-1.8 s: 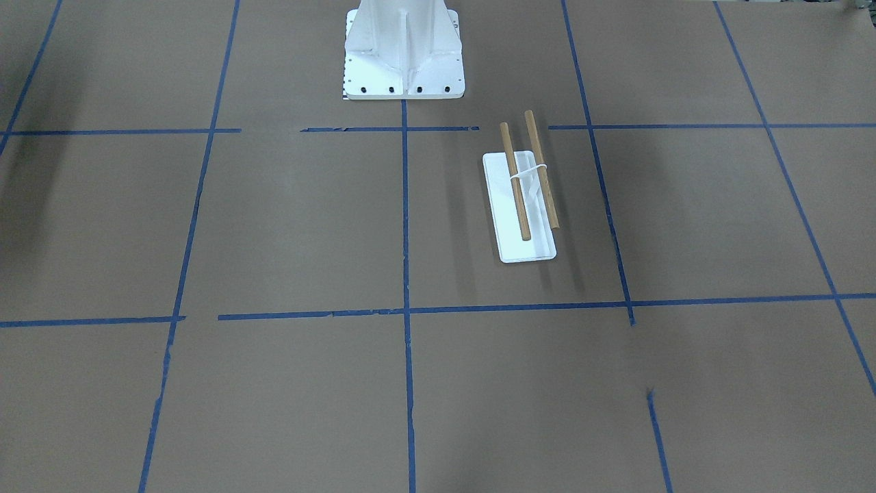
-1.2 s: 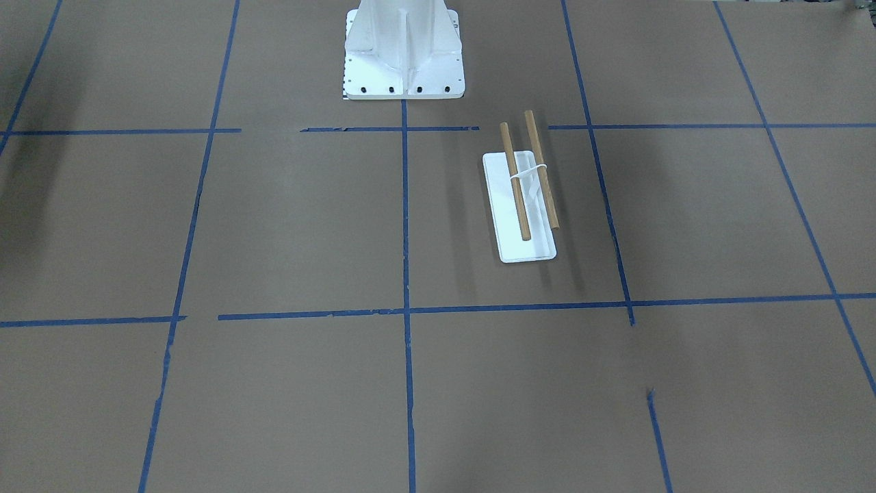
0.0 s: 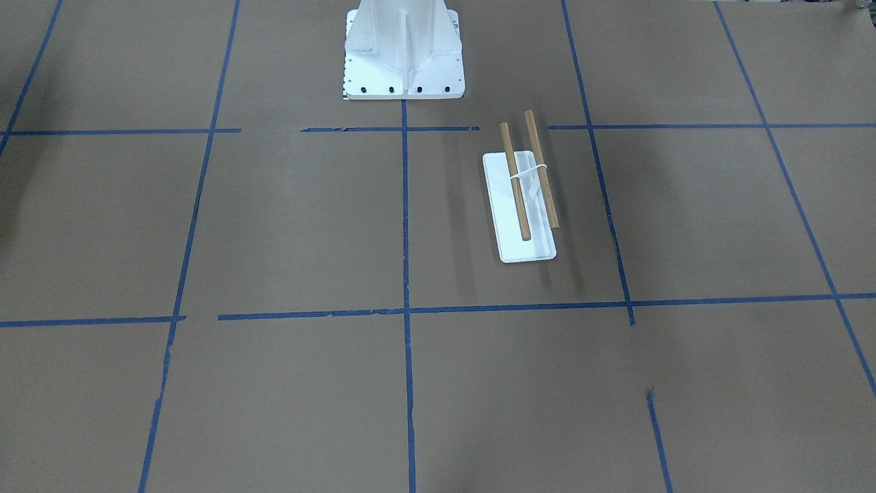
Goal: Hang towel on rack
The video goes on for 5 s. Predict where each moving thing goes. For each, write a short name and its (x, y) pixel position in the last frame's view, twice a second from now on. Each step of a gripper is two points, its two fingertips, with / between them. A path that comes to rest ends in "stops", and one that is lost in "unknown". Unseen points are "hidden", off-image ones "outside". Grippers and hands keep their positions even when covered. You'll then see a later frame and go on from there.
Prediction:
purple towel: hidden hidden hidden hidden hidden hidden (62, 202) (182, 184) (300, 166) (345, 160) (386, 154)
robot's left gripper: outside outside outside outside outside outside outside/(875, 185) (811, 203)/(764, 194) (636, 181)/(594, 187) (527, 156)/(489, 170) (464, 145)/(425, 156)
robot's right gripper: outside outside outside outside outside outside outside (124, 139)/(123, 140) (284, 114)/(283, 115) (360, 106)/(359, 107) (384, 100)/(383, 101)

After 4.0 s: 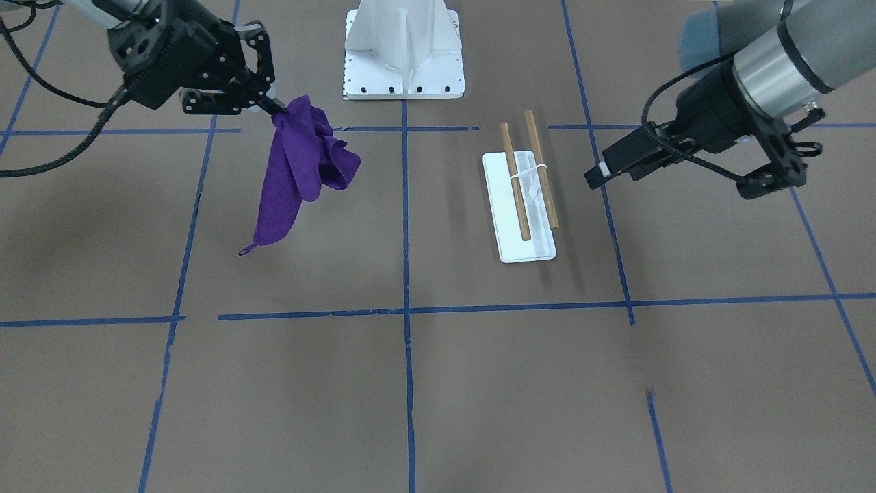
purple towel: (300, 166) (345, 160) (386, 154) (391, 151) (394, 148) (395, 149) (416, 155) (442, 162) (468, 170) (486, 174) (504, 179)
robot's left gripper: (638, 182)/(596, 187) (528, 156)/(491, 170) (464, 145)/(425, 157) (444, 139)/(408, 148) (425, 144)/(398, 149) (408, 147)/(407, 147) (408, 145)/(408, 145) (423, 143)/(423, 143) (482, 126)/(481, 126) (580, 133)/(580, 133) (618, 145)/(618, 145)
robot's right gripper: (283, 114)/(282, 115) (359, 106)/(358, 107) (384, 100)/(383, 101) (390, 95)/(389, 96) (396, 93)/(395, 94) (398, 91)/(397, 92) (401, 85)/(388, 98) (374, 76)/(327, 125) (296, 114)/(245, 154) (274, 127)/(222, 163) (249, 140)/(196, 173)

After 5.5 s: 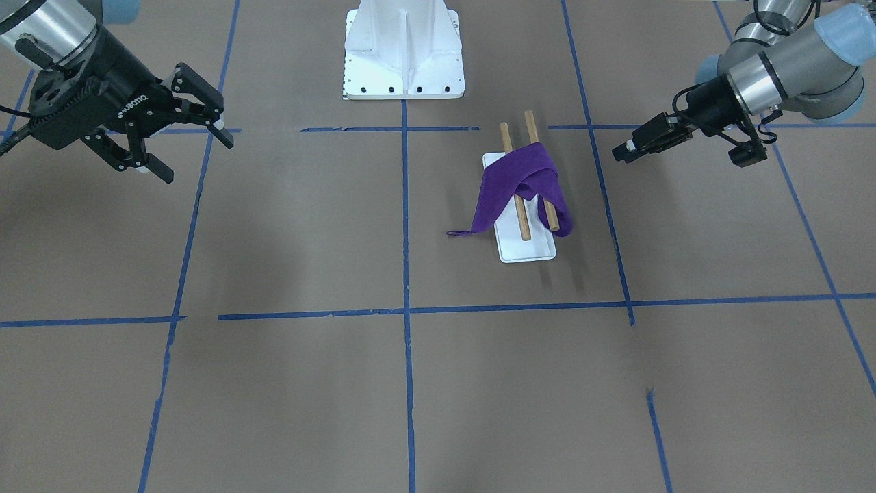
robot's left gripper: (628, 162)/(621, 160) (668, 178)/(649, 173) (758, 224)/(730, 210) outside/(854, 237) outside outside outside outside outside outside outside
robot's right gripper: (231, 146)/(177, 177) (166, 170)/(110, 193) (32, 223)/outside outside outside outside outside outside outside outside outside

